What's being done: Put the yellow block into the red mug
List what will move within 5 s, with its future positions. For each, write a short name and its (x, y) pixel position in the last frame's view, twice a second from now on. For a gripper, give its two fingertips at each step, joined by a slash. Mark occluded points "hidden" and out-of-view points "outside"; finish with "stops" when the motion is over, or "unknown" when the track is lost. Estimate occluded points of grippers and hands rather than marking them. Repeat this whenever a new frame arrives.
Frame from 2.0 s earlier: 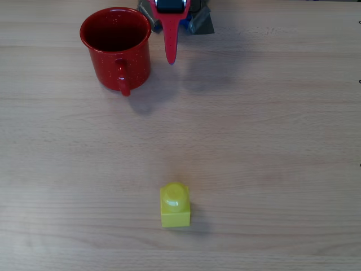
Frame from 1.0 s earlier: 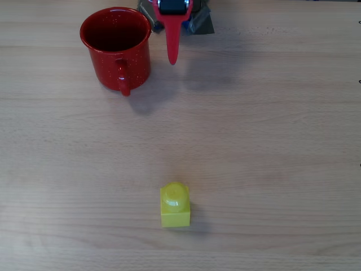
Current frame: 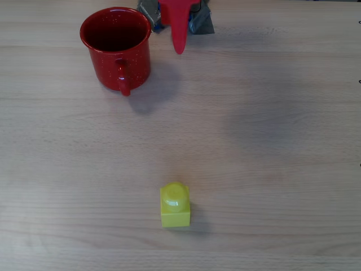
yellow block: (175, 205) (175, 205) (175, 205) (175, 205) (175, 205) (175, 205) (178, 197) (184, 185) (187, 180) stops
red and blue gripper: (179, 54)/(180, 52) (174, 83)/(176, 80) (169, 134)/(172, 124) (165, 182)/(168, 146) (165, 198)/(168, 151) (164, 215)/(168, 157) (164, 222)/(168, 159) (167, 221)/(170, 159) (177, 220)/(177, 159) (184, 221)/(182, 158) (190, 219)/(187, 158)

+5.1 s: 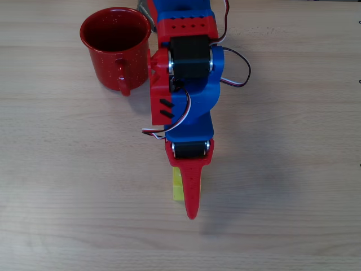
yellow block: (187, 180) (186, 171) (169, 112) (153, 54) (134, 6) (107, 4) (97, 2) (103, 3) (113, 8) (115, 28) (119, 46)
red and blue gripper: (192, 219)/(188, 158) (188, 195)/(187, 158) (169, 134)/(171, 102) (151, 74)/(155, 47) (130, 24)/(137, 2) (102, 17)/(112, 1) (94, 12)/(104, 0) (104, 14)/(110, 0) (115, 22)/(118, 0) (115, 29)/(118, 0) (115, 36)/(118, 0)

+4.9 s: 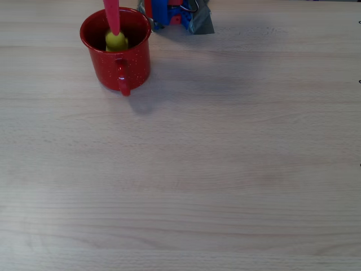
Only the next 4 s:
yellow block: (117, 44) (128, 50) stops
red and blue gripper: (116, 35)/(118, 0) (114, 35)/(117, 0) (110, 14)/(114, 3) (113, 16)/(117, 14) (143, 11)/(146, 11) (163, 9)/(165, 9) (166, 21)/(167, 22) (168, 50)/(169, 49) (169, 62)/(169, 61)

